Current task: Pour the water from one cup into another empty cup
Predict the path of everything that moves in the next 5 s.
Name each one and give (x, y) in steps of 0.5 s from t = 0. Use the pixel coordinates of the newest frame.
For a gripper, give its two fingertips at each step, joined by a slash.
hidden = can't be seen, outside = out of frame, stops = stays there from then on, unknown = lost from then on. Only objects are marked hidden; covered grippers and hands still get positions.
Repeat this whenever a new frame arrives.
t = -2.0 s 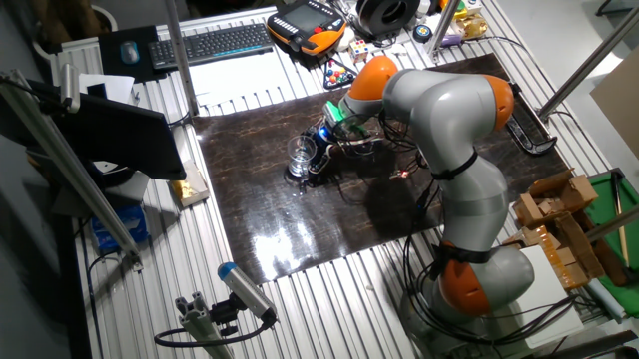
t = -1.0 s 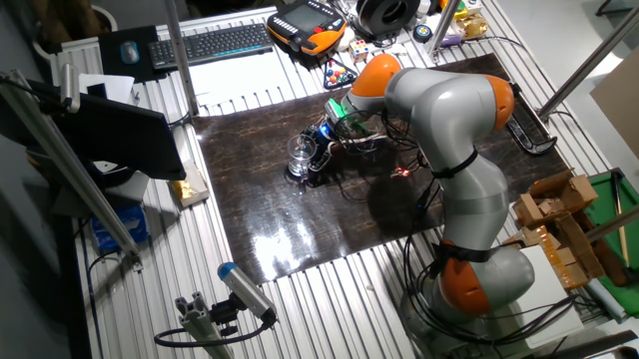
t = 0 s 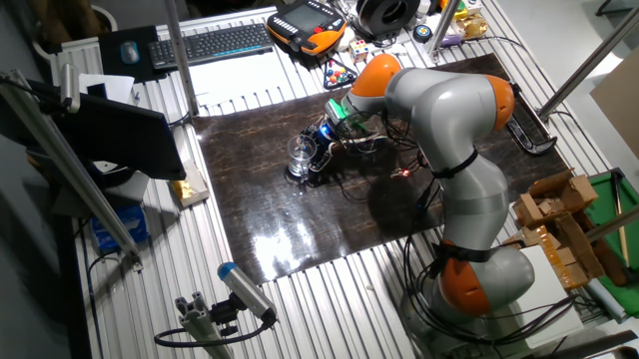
clear plastic cup: (301, 158) (301, 158) (301, 158) (300, 157) (300, 156) (300, 154) (302, 152) (304, 150) (306, 149) (309, 146) (313, 144)
gripper: (296, 150)/(305, 169) (295, 151)/(304, 169) (295, 152)/(304, 169) (296, 151)/(304, 168) (296, 149)/(305, 167) (297, 146)/(306, 164) (298, 145)/(307, 163) (300, 143)/(309, 160) (302, 141)/(311, 158) (303, 140)/(313, 157) (307, 136)/(317, 154)

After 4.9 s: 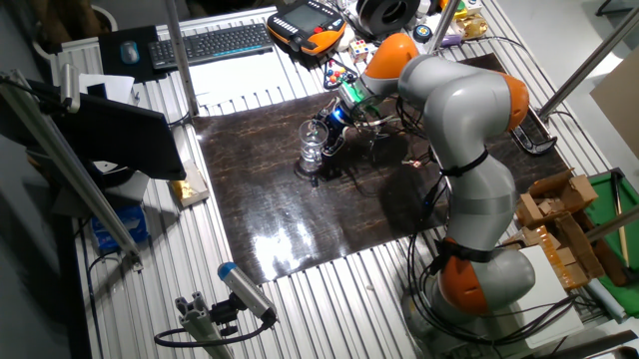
clear plastic cup: (313, 144) (318, 136) (326, 128) (332, 121) (338, 116) (344, 113) (351, 111) (352, 110) (354, 110) (357, 109) (364, 107)
gripper: (307, 136)/(317, 154) (315, 128)/(325, 145) (322, 121)/(332, 138) (328, 116)/(338, 134) (334, 112)/(344, 130) (341, 109)/(351, 126) (349, 107)/(359, 125) (350, 107)/(359, 124) (350, 106)/(359, 124) (350, 106)/(359, 125) (361, 103)/(369, 120)

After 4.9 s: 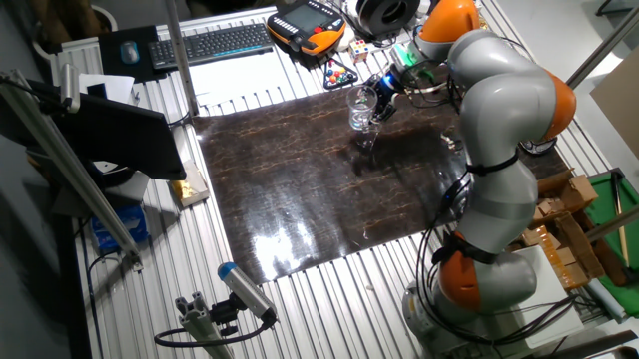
clear plastic cup: (361, 108) (373, 105) (384, 102) (389, 101) (389, 101) (389, 100) (391, 99) stops
gripper: (356, 104)/(364, 122) (370, 99)/(378, 117) (379, 98)/(388, 116) (384, 97)/(393, 115) (385, 97)/(392, 115) (386, 97)/(392, 115) (390, 95)/(395, 113) (392, 94)/(396, 112) (393, 93)/(397, 111) stops

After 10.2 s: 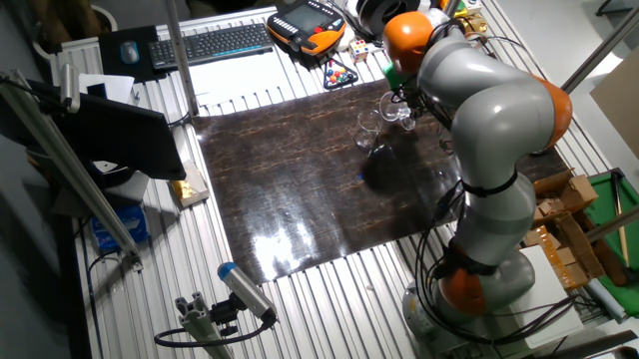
clear plastic cup: (398, 108) (397, 108) (396, 108) (394, 108) (392, 108) (389, 108) (387, 108) (385, 108) (383, 107) stops
gripper: (402, 95)/(410, 114) (402, 94)/(410, 113) (401, 93)/(410, 113) (400, 92)/(408, 112) (398, 91)/(407, 111) (396, 90)/(406, 110) (396, 89)/(405, 109) stops

